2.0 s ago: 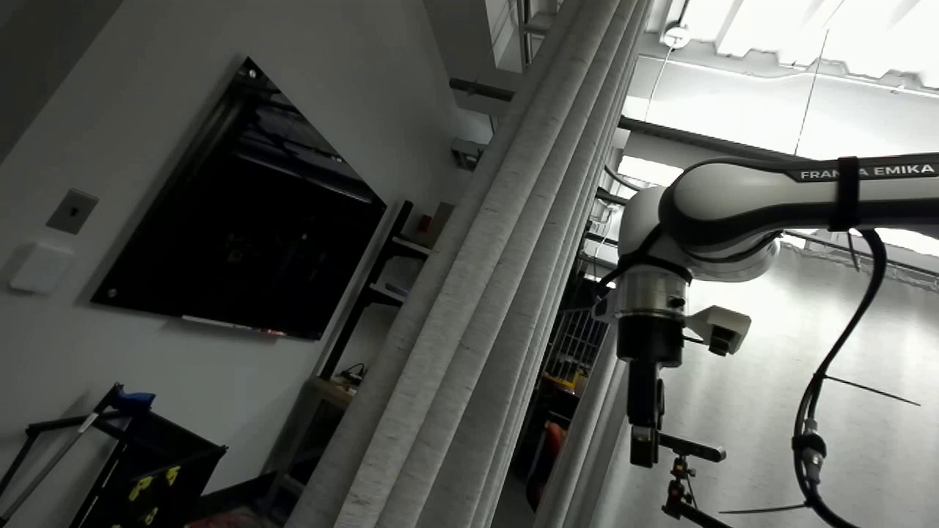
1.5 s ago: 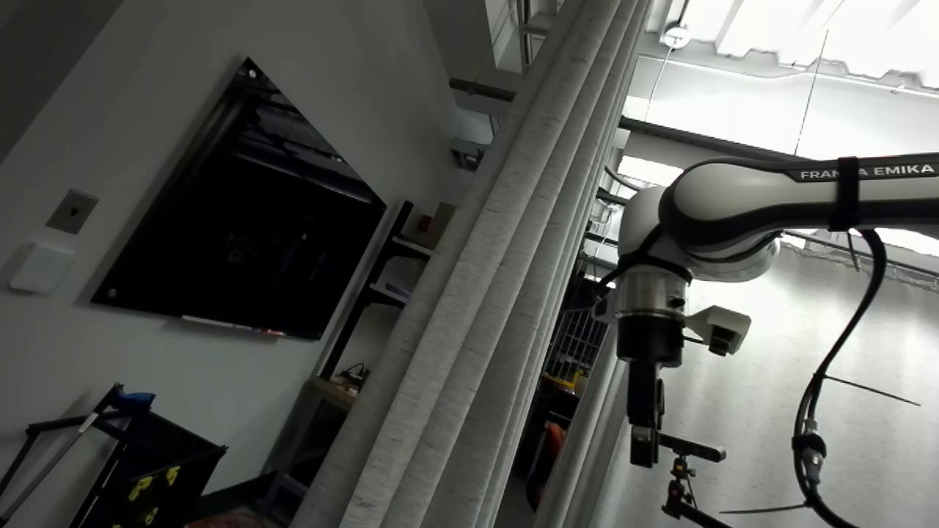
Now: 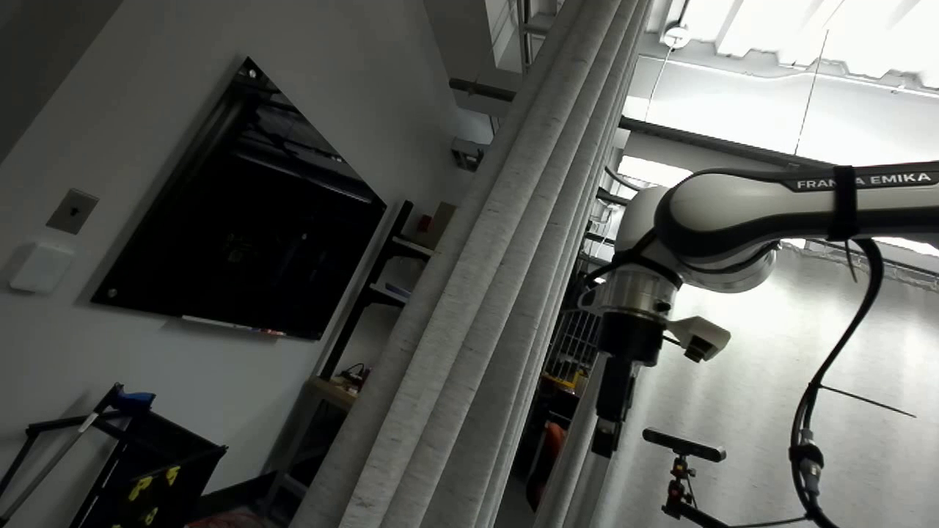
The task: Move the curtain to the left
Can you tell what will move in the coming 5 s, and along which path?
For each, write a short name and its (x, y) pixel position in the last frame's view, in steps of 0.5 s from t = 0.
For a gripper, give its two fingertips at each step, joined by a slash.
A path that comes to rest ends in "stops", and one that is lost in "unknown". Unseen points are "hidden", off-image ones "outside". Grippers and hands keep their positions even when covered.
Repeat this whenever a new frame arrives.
gripper: (609, 449)/(601, 455) (609, 449)/(601, 455) (609, 449)/(601, 456) (532, 401)/(514, 409) (434, 357)/(391, 358) (435, 356)/(391, 357) (478, 356)/(433, 353) (524, 322)/(479, 315) (530, 289)/(485, 278) (530, 288)/(484, 278) (537, 295)/(490, 289)

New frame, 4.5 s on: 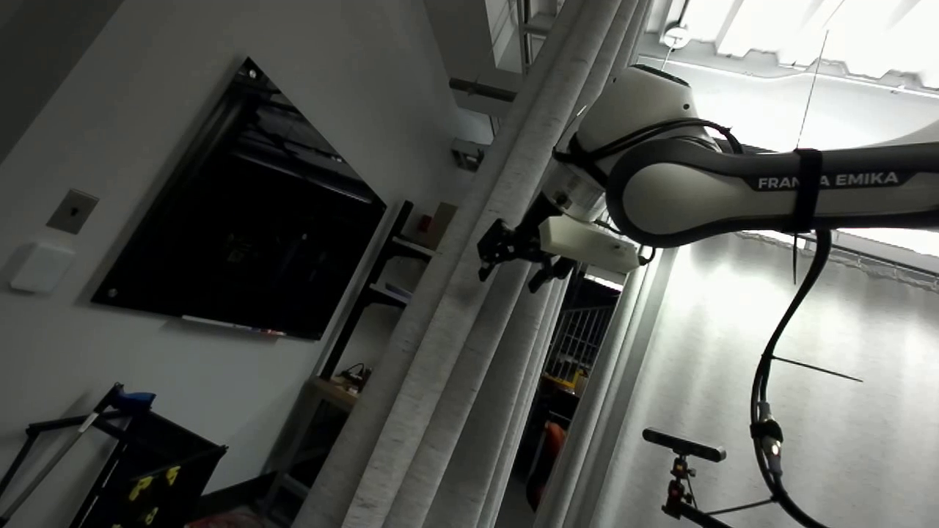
light grey curtain: (484, 298) (484, 298) (484, 298) (484, 298) (482, 298) (478, 297) (472, 296) (450, 293) (402, 292) (370, 293) (350, 288)
gripper: (530, 288)/(484, 278) (535, 295)/(489, 289) (533, 301)/(486, 299) (538, 279)/(492, 272) (532, 261)/(491, 247) (499, 267)/(483, 261) (475, 259)/(474, 259) (443, 206)/(442, 206) (377, 146)/(376, 146) (340, 102)/(339, 102) (321, 71)/(320, 71)

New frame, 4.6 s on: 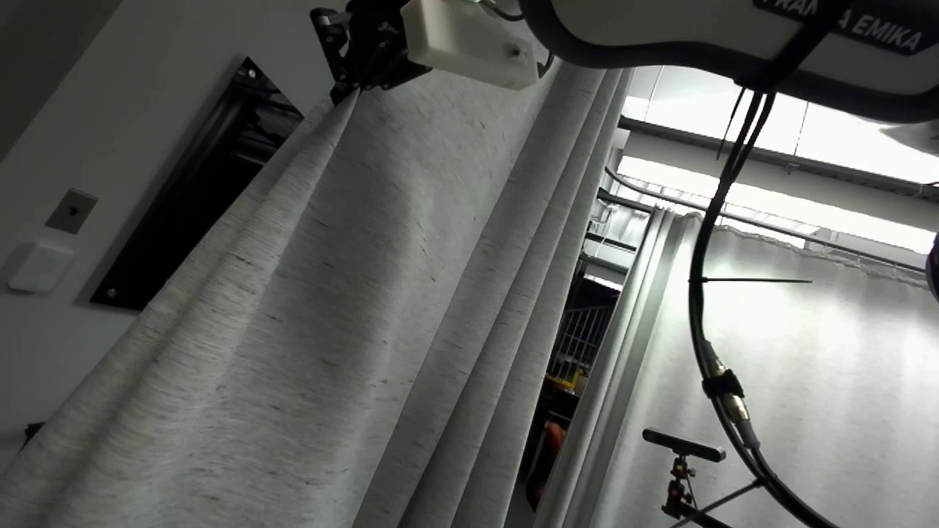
light grey curtain: (364, 293) (346, 287) (328, 280) (301, 267) (288, 252) stops
gripper: (341, 101)/(340, 101) (311, 66)/(310, 66) (282, 10)/(280, 10) outside outside outside outside outside outside outside outside

